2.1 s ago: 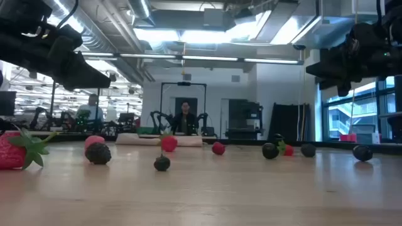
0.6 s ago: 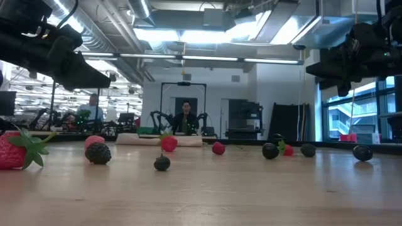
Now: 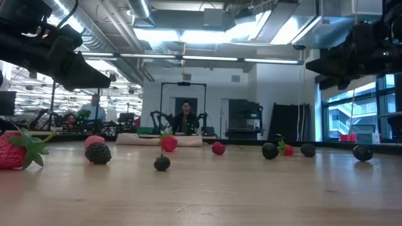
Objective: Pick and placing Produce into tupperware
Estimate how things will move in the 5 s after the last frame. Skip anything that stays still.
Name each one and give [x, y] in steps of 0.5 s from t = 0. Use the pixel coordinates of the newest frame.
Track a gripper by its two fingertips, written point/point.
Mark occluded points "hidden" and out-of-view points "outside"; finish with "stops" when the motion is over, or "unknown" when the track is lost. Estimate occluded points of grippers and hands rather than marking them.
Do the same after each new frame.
pink raspberry: [95, 145] [95, 145] [95, 145] [95, 145] [95, 145] [95, 145] [95, 145] [95, 145] [95, 145] [93, 143] [76, 114]
robot's left gripper: [109, 86]/[110, 83] [110, 85]/[110, 83] [113, 76]/[113, 73] [117, 56]/[112, 44] [119, 43]/[112, 29] [123, 62]/[114, 53] [106, 119]/[87, 117] [100, 148]/[82, 151] [103, 150]/[88, 152] [99, 150]/[93, 151] [86, 123]/[79, 122]

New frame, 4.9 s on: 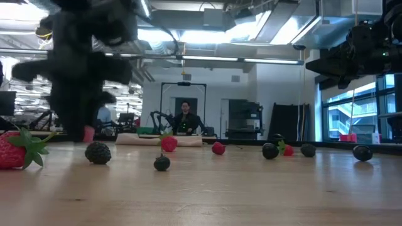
pink raspberry: [85, 133] [42, 36] hidden hidden hidden hidden hidden hidden hidden hidden hidden
robot's left gripper: [88, 138]/[82, 138] [35, 41]/[29, 34] outside outside outside outside [46, 63]/[37, 29] [71, 96]/[27, 66] [54, 132]/[13, 126] [45, 134]/[10, 131] [37, 154]/outside

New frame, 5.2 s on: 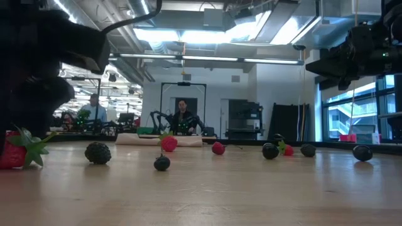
large strawberry with green leaves: [20, 149] [23, 149] [26, 149] [30, 149] [14, 99] hidden hidden hidden hidden hidden hidden
robot's left gripper: [37, 158]/outside [37, 164]/outside [31, 166]/[9, 171] [27, 167]/[11, 171] [21, 123]/[7, 118] outside outside outside outside outside [118, 71]/[111, 58]

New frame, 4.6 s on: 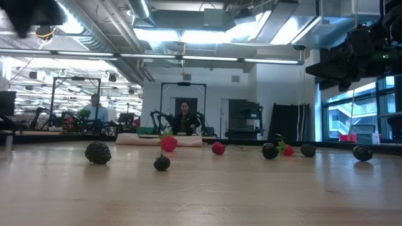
robot's left gripper: [29, 36]/[7, 9] [123, 81]/[113, 70] [128, 109]/[115, 102] [113, 141]/[94, 140] [115, 151]/[93, 151] [111, 160]/[89, 162] [108, 161]/[95, 163] [93, 153]/[83, 153] [3, 55]/outside outside outside

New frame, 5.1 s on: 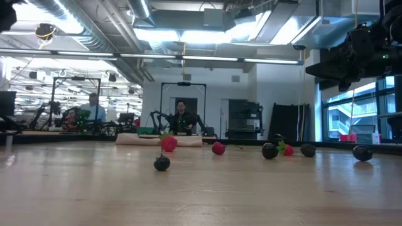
robot's left gripper: outside outside outside [116, 25]/outside [171, 69]/[175, 51] [189, 114]/[189, 103] [177, 114]/[189, 99] [166, 121]/[176, 109] [168, 158]/[177, 153] [166, 178]/[175, 178] [165, 178]/[168, 186]

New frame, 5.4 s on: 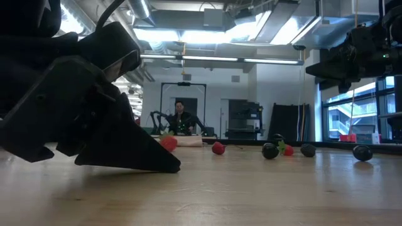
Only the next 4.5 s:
robot's left gripper: [164, 179]/[167, 185] [165, 179]/[166, 181] [175, 141]/[176, 141] [156, 39]/[156, 37] [28, 22]/[26, 17] outside outside outside outside [113, 25]/outside

